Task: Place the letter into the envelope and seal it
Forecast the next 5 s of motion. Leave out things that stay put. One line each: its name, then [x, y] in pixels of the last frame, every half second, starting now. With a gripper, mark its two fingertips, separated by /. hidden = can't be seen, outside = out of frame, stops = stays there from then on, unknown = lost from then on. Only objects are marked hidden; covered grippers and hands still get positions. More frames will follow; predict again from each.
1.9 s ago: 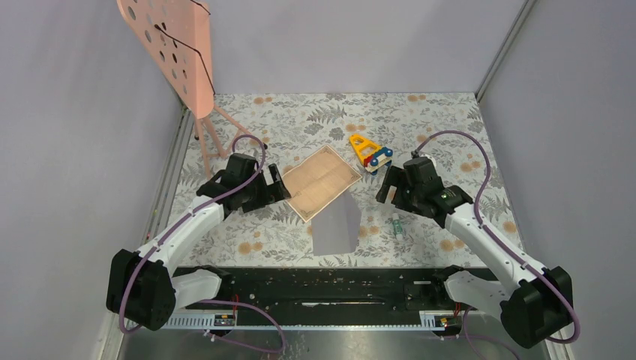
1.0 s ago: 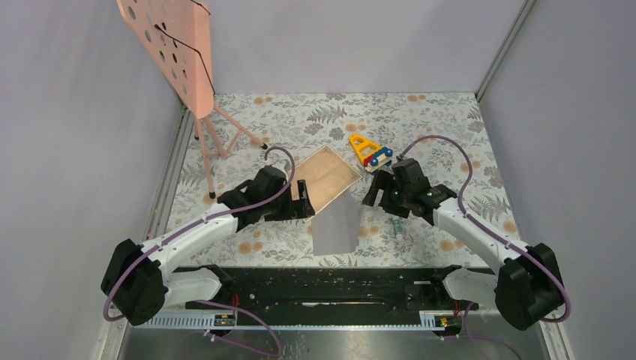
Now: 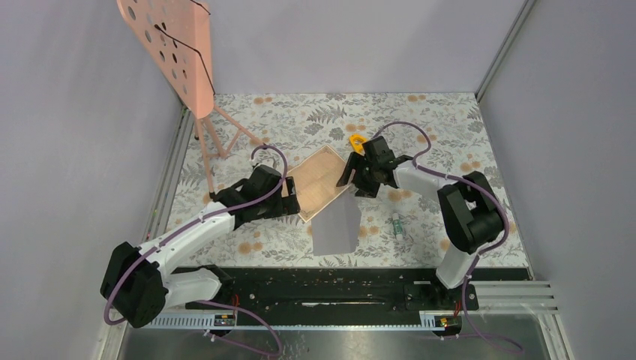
tan paper letter: [321, 183] [318, 181] [315, 177] [316, 189] [317, 201] stops
grey envelope: [336, 223] [336, 223] [336, 223] [336, 223] [336, 223] [336, 223] [344, 217] [381, 181] [426, 163] [434, 185] [434, 185]
robot's left gripper: [270, 212]/[298, 207] [277, 211]/[303, 205] [286, 203]/[312, 199] [279, 196]/[306, 193] [284, 205]/[310, 201] [298, 208]/[322, 202] [296, 207]/[320, 201] [292, 207]/[316, 201] [287, 207]/[312, 201] [284, 201]/[310, 196] [284, 201]/[310, 196]
robot's right gripper: [338, 185]/[356, 194] [332, 172]/[344, 184] [339, 171]/[341, 173] [340, 171]/[340, 171] [353, 207]/[370, 211] [355, 214]/[367, 217] [362, 211]/[362, 211] [393, 184]/[393, 184] [449, 170]/[449, 170] [421, 169]/[434, 180] [381, 157]/[384, 159]

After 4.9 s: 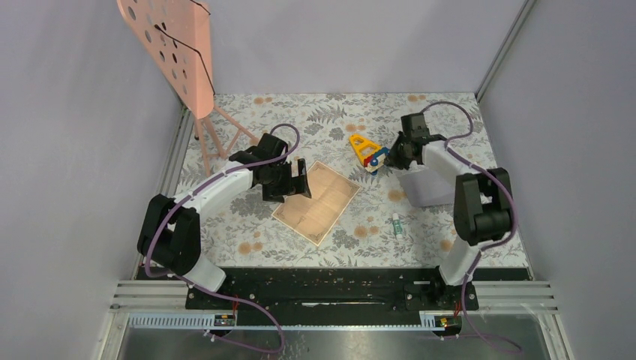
tan paper letter: [317, 203] [317, 203] [317, 203] [317, 203] [317, 203] [318, 201] [319, 197] [320, 199] [328, 212] [333, 219] [338, 212]
yellow toy with blue wheels: [371, 153] [371, 153] [369, 150] [359, 132] [356, 122] [354, 116] stops
robot's left gripper: [284, 200]/[310, 195] [283, 200]/[309, 195] [283, 200]/[309, 195] [278, 205]/[305, 200] [280, 208]/[306, 204] [296, 214]/[320, 207] [301, 211]/[324, 203] [301, 211]/[325, 204] [308, 213]/[330, 205] [338, 215]/[355, 204] [340, 217]/[358, 205]
robot's right gripper: [385, 162]/[388, 164] [367, 133]/[371, 136] [388, 176]/[393, 179] [364, 130]/[369, 134] [363, 168]/[376, 175] [351, 189]/[362, 200] [343, 182]/[351, 193] [346, 179]/[348, 181] [359, 199]/[359, 199] [367, 208]/[367, 208] [369, 207]/[369, 207]

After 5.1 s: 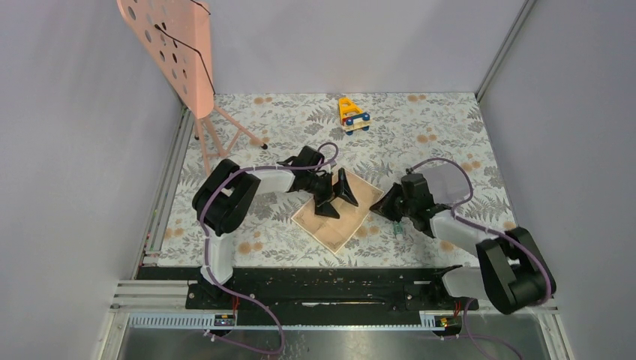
tan paper letter: [339, 210] [333, 204] [331, 202] [333, 201] [336, 202] [344, 207] [326, 207] [321, 208] [348, 212] [350, 212] [338, 210]
robot's left gripper: [339, 216]/[357, 204] [331, 210]/[350, 201] [315, 205]/[337, 201] [299, 218]/[323, 214] [301, 215]/[325, 211] [304, 208]/[327, 204] [299, 207]/[324, 203] [286, 205]/[312, 200] [291, 213]/[316, 207] stops
robot's right gripper: [371, 208]/[371, 208] [370, 216]/[373, 217] [360, 185]/[380, 192] [346, 176]/[363, 182] [358, 191]/[361, 192] [371, 198]/[372, 198] [332, 200]/[346, 202] [334, 203]/[334, 203] [370, 205]/[370, 205] [353, 201]/[371, 203] [333, 198]/[350, 200]

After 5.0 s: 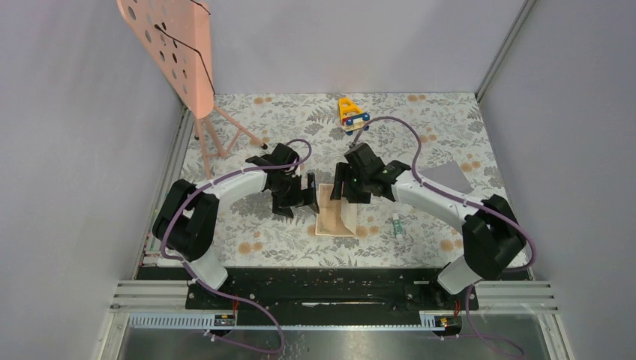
tan paper letter: [337, 210] [340, 207] [339, 207] [339, 207] [339, 207] [338, 207] [336, 194] [335, 190] [336, 196] stops
robot's left gripper: [293, 216]/[318, 211] [281, 218]/[308, 215] [278, 206]/[306, 204] [305, 200]/[330, 196] [317, 208]/[340, 203] [319, 211]/[342, 204] [307, 202]/[330, 201] [307, 177]/[325, 195] [321, 178]/[338, 203] [332, 190]/[341, 211] [335, 202]/[336, 204]
robot's right gripper: [331, 198]/[348, 200] [322, 207]/[338, 210] [318, 200]/[337, 203] [350, 199]/[360, 202] [348, 205]/[364, 214] [346, 204]/[353, 210] [347, 194]/[348, 194] [344, 185]/[344, 185] [342, 187]/[342, 187] [339, 181]/[339, 181] [339, 179]/[350, 183]

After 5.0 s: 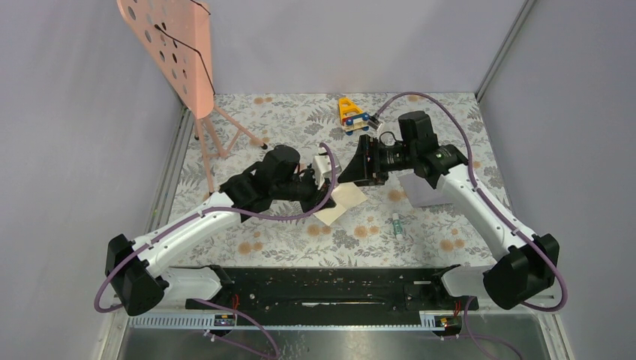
tan paper letter: [337, 200] [333, 209] [331, 222] [330, 226] [328, 223] [324, 216] [326, 205] [333, 180] [339, 169] stops
robot's left gripper: [335, 202]/[336, 204] [331, 202]/[331, 203] [331, 217]/[331, 218] [328, 223]/[328, 224] [330, 219]/[330, 219] [325, 210]/[325, 211] [325, 203]/[325, 204] [331, 177]/[331, 178] [334, 166]/[334, 166] [334, 166]/[337, 167] [330, 169]/[336, 172]
robot's right gripper: [338, 180]/[349, 183] [367, 175]/[382, 176] [349, 182]/[361, 174] [336, 195]/[344, 186] [335, 207]/[339, 205] [329, 202]/[331, 202] [343, 185]/[348, 187] [349, 180]/[347, 183] [348, 173]/[346, 176] [344, 169]/[344, 169] [343, 175]/[343, 175]

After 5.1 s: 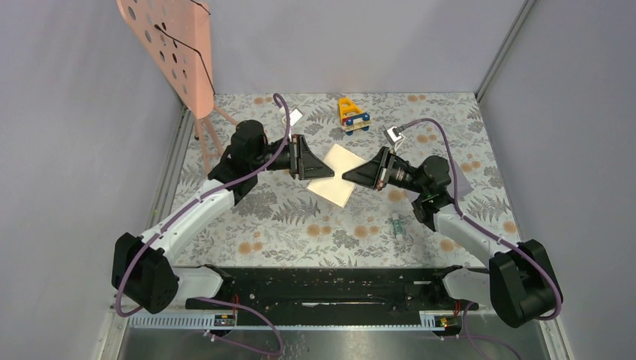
tan paper letter: [338, 175] [333, 172] [330, 176] [334, 179] [360, 184] [368, 185] [369, 186] hidden hidden [364, 187] [353, 197]
robot's left gripper: [332, 171]/[335, 172] [327, 163]/[327, 163] [327, 169]/[327, 169] [321, 166]/[330, 169] [309, 163]/[333, 175] [329, 175]/[351, 195] [347, 181]/[369, 203] [354, 185]/[371, 202] [357, 182]/[368, 191] [362, 191]/[362, 192] [348, 198]/[349, 199]
robot's right gripper: [342, 175]/[342, 175] [342, 170]/[342, 170] [340, 165]/[339, 168] [347, 160]/[347, 160] [375, 159]/[375, 159] [382, 168]/[382, 168] [381, 173]/[381, 173] [379, 177]/[379, 177] [377, 178]/[377, 178] [365, 171]/[386, 186] [393, 159]/[421, 175]

